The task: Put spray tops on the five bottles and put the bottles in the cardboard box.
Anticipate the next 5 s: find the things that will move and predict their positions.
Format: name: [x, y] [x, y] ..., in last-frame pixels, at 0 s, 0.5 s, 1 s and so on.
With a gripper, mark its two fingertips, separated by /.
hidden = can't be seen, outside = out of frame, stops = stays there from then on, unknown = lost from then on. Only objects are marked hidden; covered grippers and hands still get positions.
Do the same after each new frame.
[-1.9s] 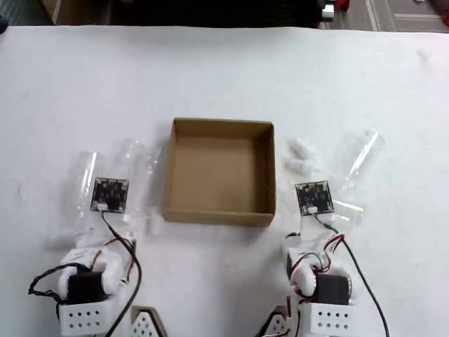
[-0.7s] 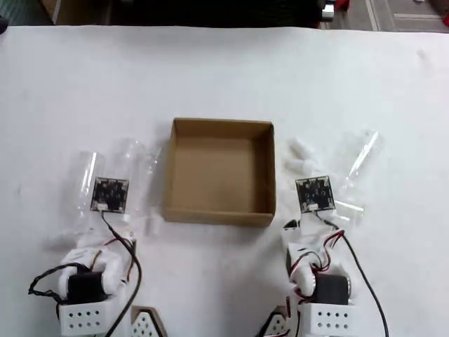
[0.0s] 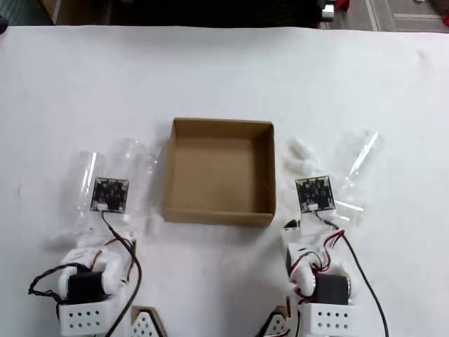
left gripper: [114, 219]/[121, 219] [114, 219]/[121, 219] [114, 219]/[121, 219] [114, 219]/[121, 219] [114, 219]/[121, 219] [114, 219]/[121, 219] [114, 219]/[121, 219] [108, 210]/[115, 210] [93, 192]/[100, 192] [74, 182]/[81, 183] [55, 180]/[62, 181]
right gripper: [295, 220]/[301, 220] [295, 220]/[301, 220] [295, 220]/[301, 220] [295, 220]/[301, 220] [295, 220]/[301, 220] [294, 222]/[301, 222] [294, 226]/[300, 226] [294, 231]/[300, 231] stops

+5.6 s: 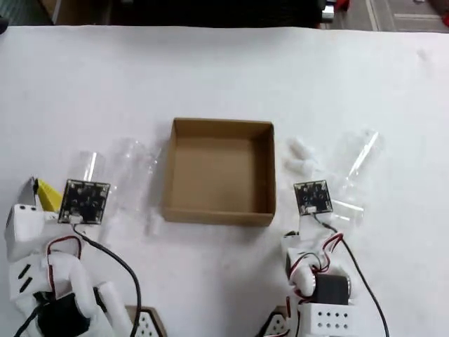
white spray top: hidden hidden hidden hidden hidden [71, 237] [71, 237] [73, 235] [76, 232] [80, 228] [85, 225]
left gripper: [32, 177]/[39, 179] [39, 188]/[44, 190] [44, 191]/[54, 193] [53, 199]/[71, 206] [59, 211]/[81, 234] [48, 220]/[67, 244] [43, 228]/[61, 250] [45, 238]/[62, 260] [58, 250]/[76, 271] [58, 243]/[77, 263] [57, 228]/[75, 248]

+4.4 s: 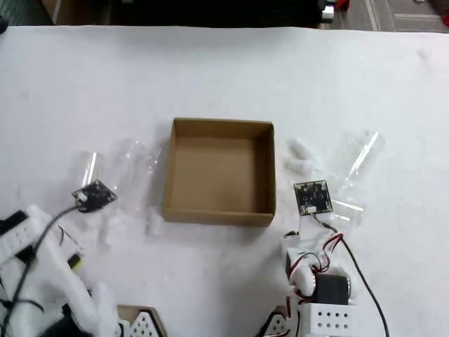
clear plastic bottle: [86, 184] [85, 182] [86, 167] [90, 156] [91, 152] [92, 151] [94, 150] stops
clear plastic bottle: [124, 172] [124, 172] [125, 165] [127, 158] [129, 154] [130, 152] stops
white spray top: [79, 228] [83, 226] [95, 219] [104, 205] [106, 197] [106, 195] [106, 193] [106, 193] [106, 193] [104, 198] [102, 201]
left gripper: [60, 246]/[78, 265] [53, 233]/[72, 253] [72, 210]/[91, 228] [85, 192]/[104, 208] [84, 185]/[102, 202] [80, 182]/[100, 194] [81, 174]/[107, 177] [82, 175]/[109, 176] [83, 177]/[109, 178] [85, 177]/[110, 177] [87, 178]/[109, 178]

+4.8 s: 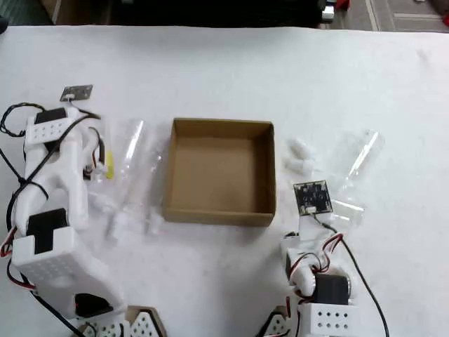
clear plastic bottle: [97, 148] [97, 148] [97, 148] [97, 137] [97, 119] [113, 107] [189, 124] [211, 125] [216, 101] [210, 110] [197, 109]
left gripper: [86, 178]/[110, 177] [89, 179]/[107, 179] [93, 179]/[104, 180] [92, 171]/[101, 173] [89, 157]/[98, 159] [99, 146]/[108, 149] [161, 150]/[170, 159] [181, 151]/[190, 160] [186, 138]/[197, 145] [182, 145]/[196, 152] [172, 142]/[189, 150]
right gripper: [294, 231]/[300, 231] [294, 231]/[300, 231] [294, 231]/[300, 231] [294, 231]/[300, 231] [294, 231]/[300, 231] [295, 229]/[301, 229] [301, 221]/[307, 221] [317, 180]/[323, 180] [320, 154]/[327, 154] [317, 151]/[323, 151] [304, 153]/[310, 153]

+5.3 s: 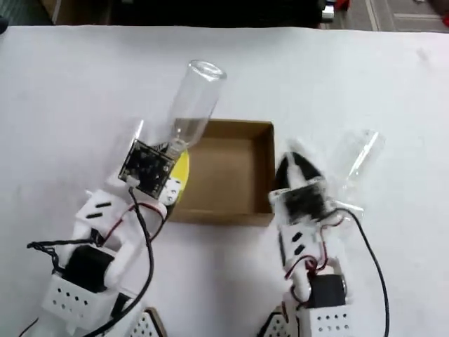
clear plastic bottle: [195, 108] [197, 107] [222, 118] [232, 123] [234, 122] [231, 129] [223, 134] [216, 139] [209, 144] [203, 148] [198, 143]
left gripper: [171, 143]/[187, 150] [173, 140]/[190, 147] [193, 147]/[208, 158] [201, 150]/[216, 163] [203, 150]/[217, 163] [202, 150]/[216, 164] [198, 149]/[213, 161] [194, 147]/[210, 159] [195, 145]/[210, 156] [198, 143]/[211, 153] [195, 134]/[207, 141]
right gripper: [286, 152]/[293, 152] [267, 144]/[274, 142] [242, 110]/[250, 106] [213, 93]/[220, 90] [236, 96]/[243, 93] [247, 114]/[253, 112] [253, 117]/[260, 115] [260, 120]/[266, 118] [274, 119]/[280, 118] [293, 115]/[299, 115] [294, 116]/[301, 116]

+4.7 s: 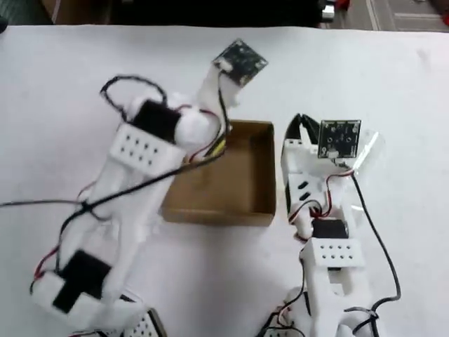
clear plastic bottle: [203, 147] [194, 140] [188, 134] stops
left gripper: [201, 140]/[213, 149] [191, 129]/[204, 136] [183, 121]/[195, 127] [182, 121]/[194, 126] [178, 120]/[194, 125] [174, 116]/[194, 121] [163, 109]/[185, 114] [131, 96]/[154, 103] [114, 131]/[136, 143] [97, 166]/[116, 183] [77, 178]/[96, 195]
right gripper: [298, 114]/[304, 114] [292, 117]/[298, 117] [287, 118]/[293, 118] [286, 120]/[292, 120] stops

